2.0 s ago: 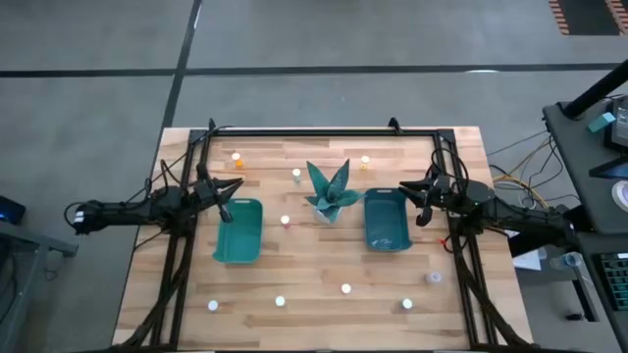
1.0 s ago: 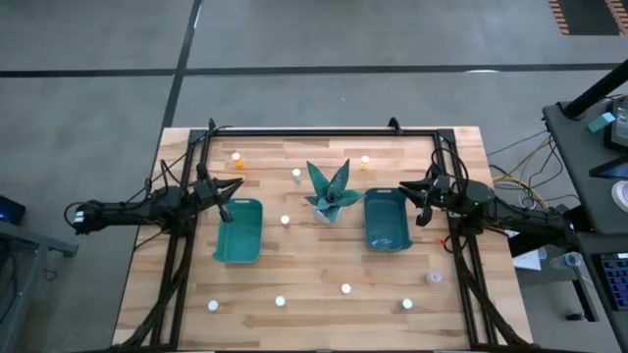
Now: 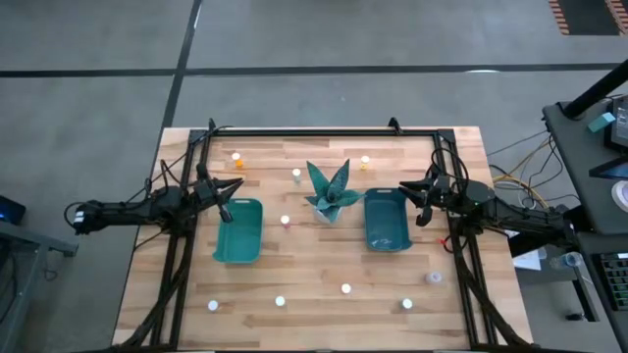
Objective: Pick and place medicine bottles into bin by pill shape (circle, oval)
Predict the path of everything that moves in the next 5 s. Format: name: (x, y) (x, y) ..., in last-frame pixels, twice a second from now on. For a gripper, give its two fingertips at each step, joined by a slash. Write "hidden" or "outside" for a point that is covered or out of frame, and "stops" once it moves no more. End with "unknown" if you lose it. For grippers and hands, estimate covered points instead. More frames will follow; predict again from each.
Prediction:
robot's left gripper: (245, 182)/(245, 182) (245, 182)/(245, 182) (245, 182)/(245, 182) (245, 182)/(245, 182) (244, 181)/(244, 181) (230, 163)/(230, 164) (217, 155)/(217, 156) (234, 152)/(235, 153) stops
robot's right gripper: (396, 189)/(397, 186) (396, 189)/(397, 186) (396, 190)/(397, 186) (397, 187)/(397, 186) (398, 185)/(398, 183) (403, 174)/(403, 172) (404, 158)/(406, 156) (387, 145)/(389, 143) (382, 138)/(385, 135) (377, 144)/(379, 140) (373, 145)/(375, 142)

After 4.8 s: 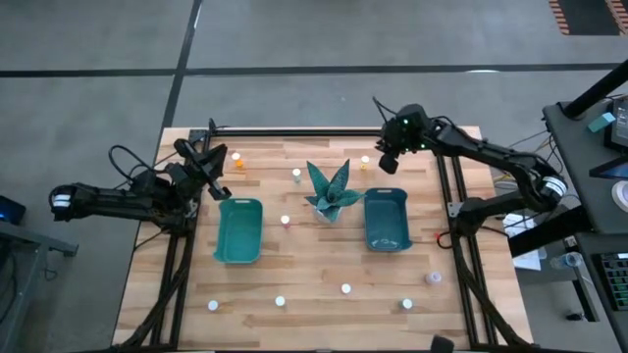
small yellow pill bottle: (364, 163) (364, 163) (364, 163) (364, 163) (364, 163) (366, 165) (373, 177) (381, 189) (386, 201) (381, 207) (378, 207)
robot's right gripper: (375, 145)/(376, 141) (373, 146)/(375, 143) (370, 155)/(374, 144) (362, 161)/(366, 151) (361, 160)/(363, 153) (361, 156)/(363, 150) (374, 158)/(376, 152) (384, 184)/(386, 178) (382, 202)/(385, 196) (376, 207)/(378, 201) (374, 206)/(377, 200)

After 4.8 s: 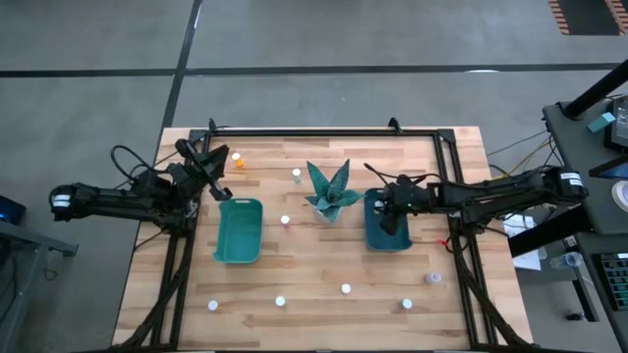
robot's left gripper: (236, 149)/(237, 150) (236, 149)/(237, 150) (236, 149)/(237, 150) (239, 151)/(239, 151) (264, 158)/(265, 159) (287, 166)/(287, 166) (289, 193)/(289, 194) (278, 223)/(278, 224) (280, 225)/(280, 225) (279, 218)/(280, 227) (283, 210)/(285, 224)
robot's right gripper: (374, 207)/(377, 201) (374, 207)/(378, 199) (374, 206)/(378, 197) (372, 204)/(374, 195) (372, 193)/(373, 186) (379, 191)/(379, 186) (387, 194)/(387, 189) stops

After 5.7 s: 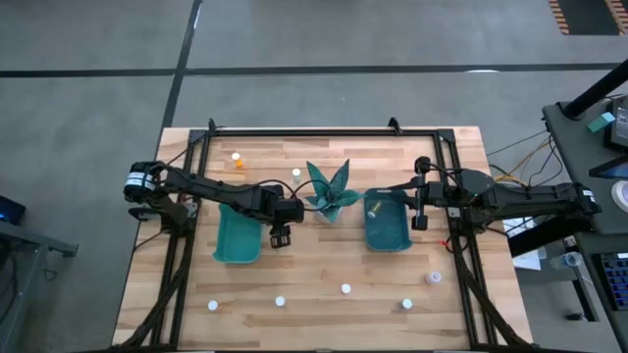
robot's left gripper: (285, 213)/(287, 226) (287, 215)/(288, 224) (290, 216)/(291, 221) (290, 209)/(291, 215) (265, 227)/(264, 233) (224, 231)/(226, 236) (235, 216)/(236, 222) (250, 210)/(251, 216) stops

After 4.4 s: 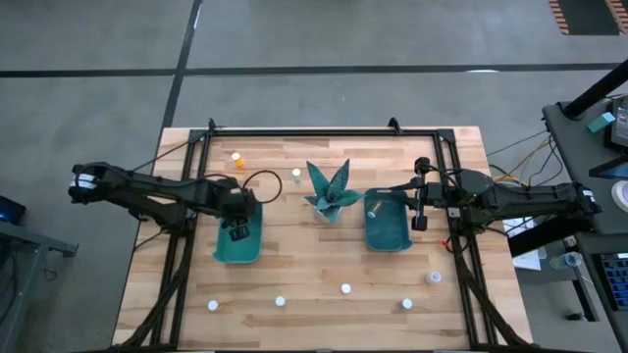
robot's left gripper: (245, 208)/(247, 214) (246, 209)/(247, 215) (245, 207)/(247, 216) (245, 207)/(247, 217) (255, 193)/(258, 204) (245, 161)/(251, 169) (231, 150)/(240, 155) (228, 146)/(240, 151) (229, 149)/(241, 155) stops

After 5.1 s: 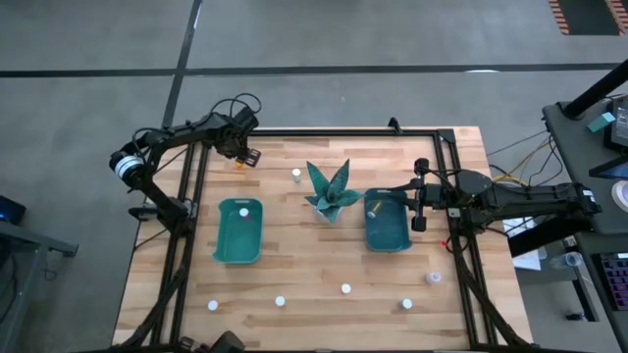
orange pill bottle: (237, 160) (237, 160) hidden (297, 166) (327, 189) (344, 198) (346, 199) (349, 201) (352, 201) (358, 202) (381, 208)
robot's left gripper: (233, 153)/(239, 156) (232, 151)/(237, 154) (251, 137)/(256, 141) (294, 162)/(296, 169) (324, 184)/(325, 191) (342, 193)/(342, 200) (345, 195)/(345, 203) (345, 195)/(345, 203) (346, 193)/(346, 203) (341, 189)/(341, 200) (326, 181)/(327, 192)
robot's right gripper: (386, 195)/(387, 191) (386, 195)/(387, 191) (384, 194)/(384, 190) (375, 202)/(375, 197) (381, 207)/(380, 202) (375, 208)/(374, 201) (360, 208)/(360, 192) (352, 210)/(352, 195) (354, 206)/(354, 199) (362, 207)/(362, 200) (393, 217)/(393, 211)

